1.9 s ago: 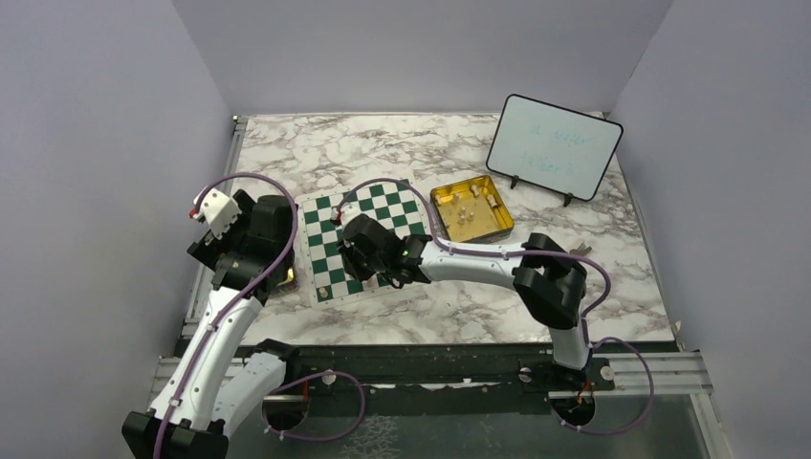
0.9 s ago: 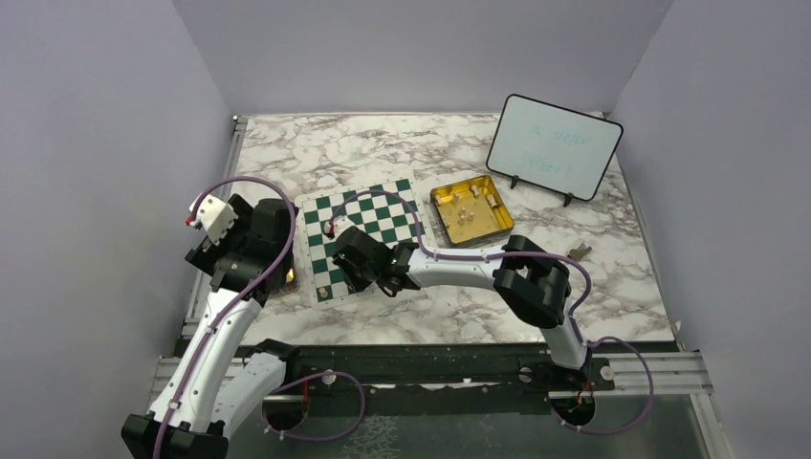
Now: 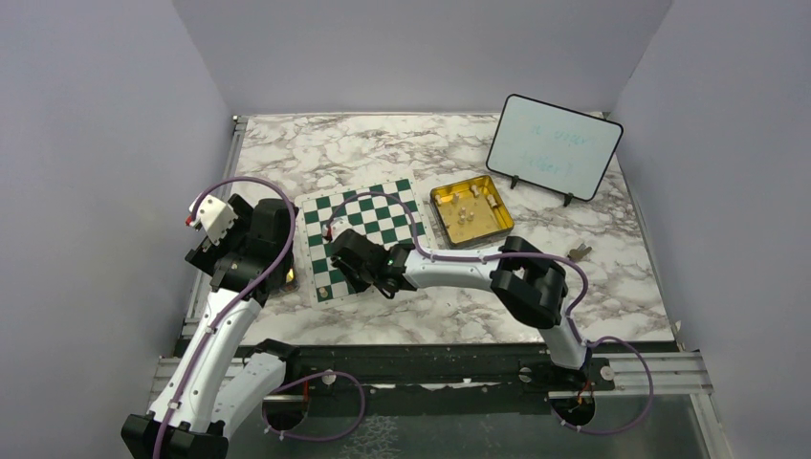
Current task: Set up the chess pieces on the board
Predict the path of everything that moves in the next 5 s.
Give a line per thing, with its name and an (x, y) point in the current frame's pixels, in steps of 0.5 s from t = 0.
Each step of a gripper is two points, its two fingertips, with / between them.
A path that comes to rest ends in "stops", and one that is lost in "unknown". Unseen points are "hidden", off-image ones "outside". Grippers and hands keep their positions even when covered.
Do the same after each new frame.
robot's left gripper: (203, 257)/(231, 220) (203, 257)/(231, 220) (204, 256)/(231, 220) (211, 249)/(242, 215) (288, 226)/(327, 221) (309, 224)/(346, 228) (306, 224)/(344, 227) stops
robot's right gripper: (348, 281)/(353, 277) (346, 284)/(356, 276) (343, 280)/(353, 272) (352, 244)/(363, 236) (435, 205)/(443, 202) (474, 200)/(481, 199) (469, 211)/(477, 209) (471, 216)/(477, 214) (471, 210)/(474, 210) (469, 200)/(472, 200) (438, 215)/(442, 214)

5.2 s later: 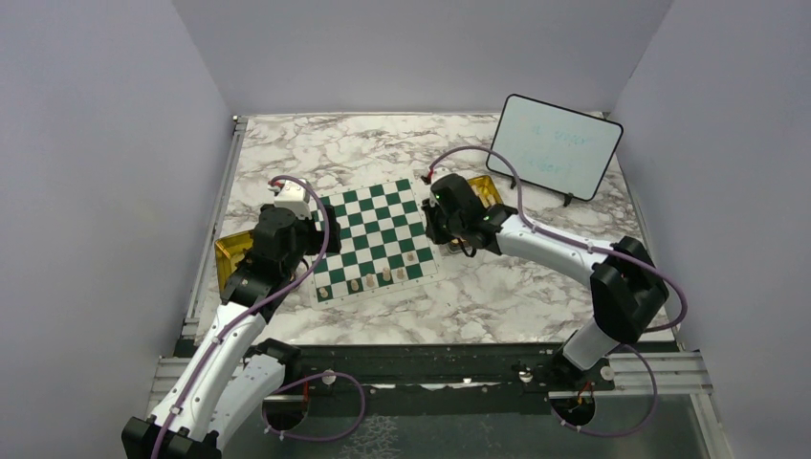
robot's right gripper: (430, 231)/(433, 229) (426, 249)/(429, 247) (425, 252)/(428, 251) (424, 252)/(427, 250) (421, 251)/(424, 250) (420, 251)/(424, 249) (421, 251)/(425, 249) (420, 254)/(428, 250) (416, 245)/(427, 240) (440, 215)/(451, 212) (458, 203)/(468, 201)

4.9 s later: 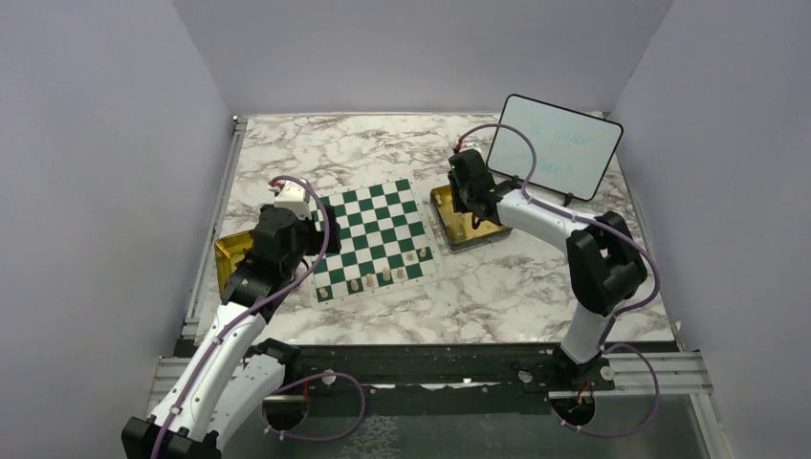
robot's right gripper: (458, 201)/(468, 199) (458, 210)/(466, 209) (459, 213)/(465, 212) (460, 213)/(464, 212) (461, 219)/(466, 218) (465, 217)/(468, 216) (446, 206)/(450, 205) (404, 236)/(408, 234) (394, 252)/(397, 250) stops

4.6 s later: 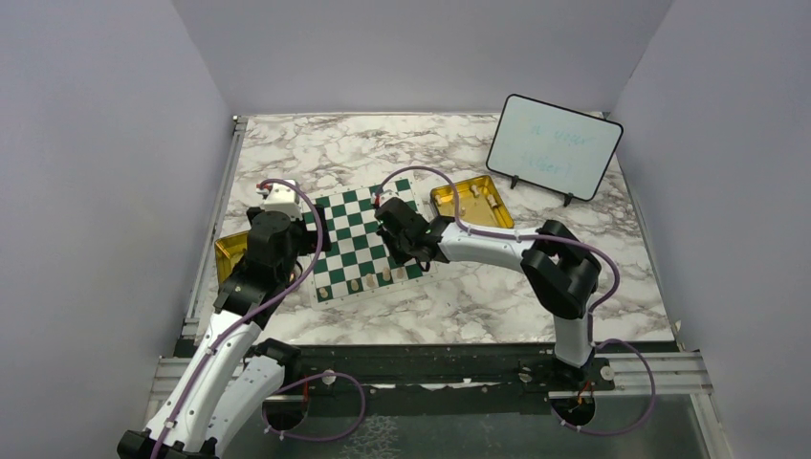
robot's right gripper: (393, 254)/(396, 252) (393, 256)/(396, 255) (392, 259)/(396, 257) (392, 261)/(398, 257) (391, 252)/(399, 247) (406, 220)/(416, 216) (455, 201)/(464, 199) stops

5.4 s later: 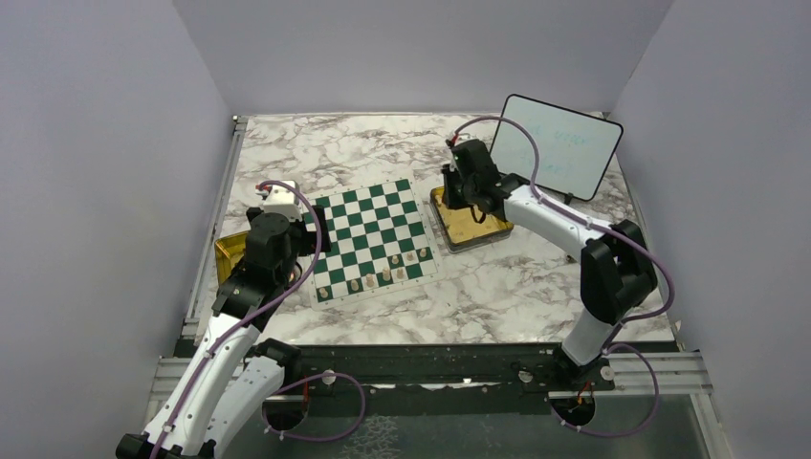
robot's right gripper: (444, 200)/(448, 199) (400, 222)/(403, 221) (381, 243)/(384, 241) (377, 254)/(380, 252) (375, 257)/(379, 255) (377, 260)/(380, 258) (376, 261)/(380, 259) (375, 263)/(383, 258) (374, 256)/(384, 251) (389, 223)/(400, 218) (454, 191)/(465, 188)

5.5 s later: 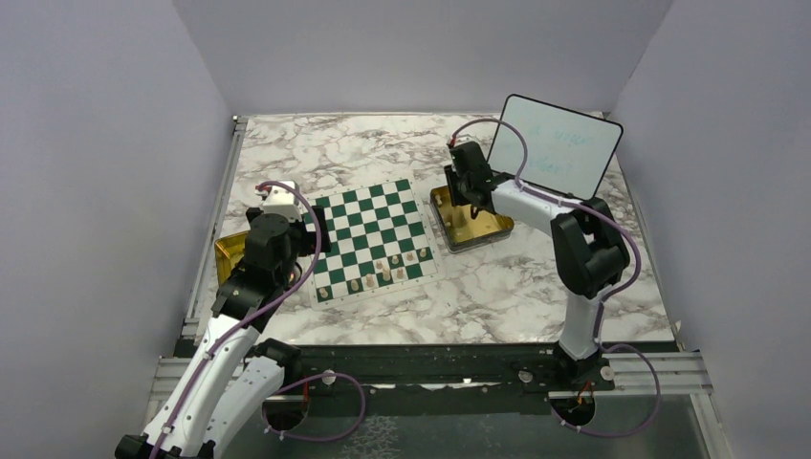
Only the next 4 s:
robot's right gripper: (456, 195)/(466, 192) (453, 194)/(462, 192) (455, 193)/(458, 192) (457, 184)/(460, 183) (455, 202)/(457, 201) (421, 249)/(423, 248) (414, 258)/(416, 257) stops

